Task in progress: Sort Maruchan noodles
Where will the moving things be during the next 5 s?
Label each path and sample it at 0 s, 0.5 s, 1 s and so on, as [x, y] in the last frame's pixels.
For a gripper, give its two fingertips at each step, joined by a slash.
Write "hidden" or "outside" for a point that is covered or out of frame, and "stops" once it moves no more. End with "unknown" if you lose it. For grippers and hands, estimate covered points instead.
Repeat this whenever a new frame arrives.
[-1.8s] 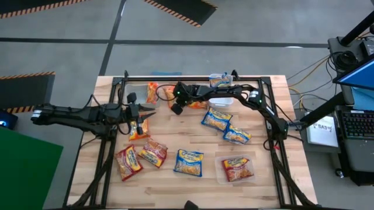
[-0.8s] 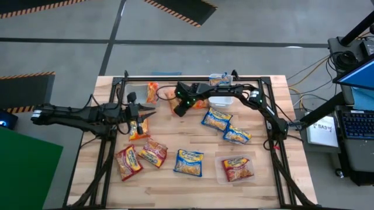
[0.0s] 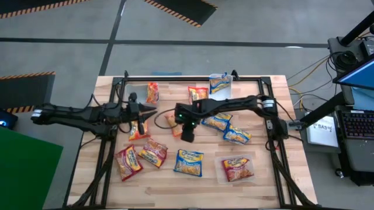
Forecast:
orange noodle packet: [177, 123] [179, 122] [180, 121] [180, 121] [180, 121] [180, 121] [181, 121] [181, 121] [178, 117] [168, 101] [144, 88]
robot's left gripper: [157, 109]/[157, 111] [166, 120]/[166, 122] [174, 123]/[175, 125] [178, 116]/[182, 124] [177, 114]/[181, 122] [175, 114]/[179, 121] [175, 116]/[179, 122] [177, 118]/[178, 120] [179, 117]/[179, 117] [163, 93]/[163, 93] [142, 87]/[142, 87]
robot's right gripper: [183, 131]/[183, 130] [190, 129]/[190, 128] [204, 119]/[204, 118] [210, 117]/[210, 117] stops

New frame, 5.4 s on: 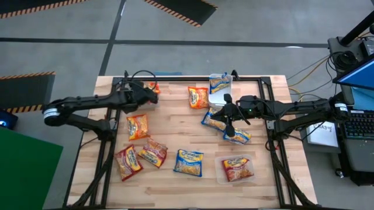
orange noodle packet: [153, 93] [153, 92] [154, 92] [157, 90] stops
clear plastic container: [141, 96] [141, 96] [143, 97] [146, 97] [146, 97] [146, 97] [147, 97] [148, 97] stops
robot's left gripper: [144, 90]/[144, 90] [142, 92]/[145, 93] [137, 95]/[138, 96] [147, 92]/[147, 92] [147, 93]/[151, 94] [147, 93]/[156, 96] [148, 97]/[153, 98] [149, 94]/[149, 94] [149, 90]/[149, 90] [151, 91]/[152, 91] [149, 89]/[155, 89]

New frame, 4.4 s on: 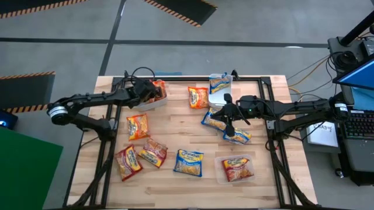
blue noodle packet: [216, 120] [216, 120] [216, 120] [213, 121] [208, 122] [204, 124] [202, 124] [201, 124] [201, 124] [200, 123] [199, 121]
robot's left gripper: [151, 91]/[152, 91] [150, 90]/[155, 90] [154, 91]/[160, 94] [175, 118]/[177, 124] [179, 121]/[180, 127] [183, 123]/[185, 129] [188, 124]/[189, 127] stops
robot's right gripper: [210, 117]/[210, 116] [210, 117]/[210, 116] [210, 116]/[210, 115] [217, 118]/[217, 118] [220, 120]/[220, 119] [210, 123]/[210, 123] [216, 123]/[217, 122] [212, 124]/[218, 121] [207, 127]/[214, 123] [197, 126]/[202, 123] [198, 122]/[198, 122]

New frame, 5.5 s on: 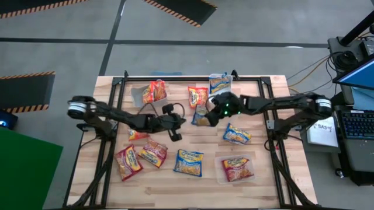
blue noodle packet: [203, 116] [212, 98] [218, 87] [219, 89] stops
robot's left gripper: [186, 120]/[186, 120] [177, 114]/[177, 114] [173, 112]/[173, 112] stops
robot's right gripper: [205, 115]/[205, 115] [218, 93]/[218, 93] [223, 86]/[223, 86] [223, 86]/[223, 86] [219, 85]/[219, 85] [219, 87]/[219, 86] [217, 83]/[216, 80] [209, 89]/[210, 87] [205, 111]/[205, 111] [203, 110]/[203, 110] [205, 121]/[205, 121]

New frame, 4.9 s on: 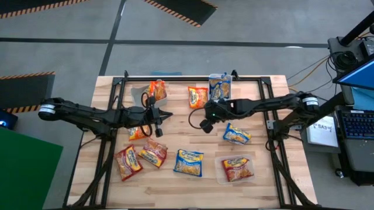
dark red noodle packet: [153, 153] [153, 153] [153, 153] [153, 153] [153, 153] [156, 148] [159, 143] [174, 127] [180, 124] [183, 123] [185, 122]
robot's left gripper: [173, 114]/[173, 114] [173, 118]/[173, 118] [172, 128]/[172, 132] [164, 142]/[164, 147] [163, 145]/[163, 154] [163, 148]/[163, 154] [166, 138]/[166, 139] [177, 123]/[177, 123] [183, 120]/[183, 120] [191, 120]/[191, 120] [192, 119]/[193, 119]
robot's right gripper: [204, 117]/[204, 117] [208, 131]/[208, 131] [203, 131]/[203, 131] [204, 131]/[204, 131] [204, 131]/[204, 131] [203, 131]/[203, 131] [201, 130]/[202, 129] [199, 128]/[201, 121] [197, 127]/[199, 119] [193, 127]/[196, 119] [190, 125]/[192, 120]

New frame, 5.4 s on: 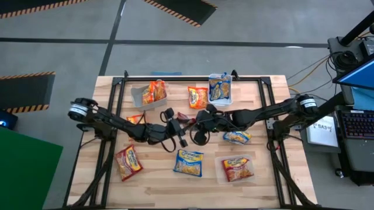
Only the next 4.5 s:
dark red noodle packet: [188, 121] [196, 125] [218, 149] [229, 164] [231, 164] [229, 165] [227, 166] stops
robot's left gripper: [193, 120]/[194, 122] [183, 112]/[186, 121] [175, 111]/[178, 121] [175, 112]/[178, 121] [175, 112]/[178, 121] [176, 112]/[178, 121] [176, 112]/[178, 121] [176, 112]/[178, 121] [178, 117]/[180, 127] [176, 138]/[175, 147]
robot's right gripper: [192, 123]/[192, 123] [198, 126]/[198, 126] [215, 148]/[215, 148] [231, 164]/[231, 164] [228, 163]/[228, 163] [224, 166]/[224, 166] [218, 165]/[224, 164] [214, 165]/[222, 163] [221, 146]/[228, 143] [208, 139]/[212, 132]

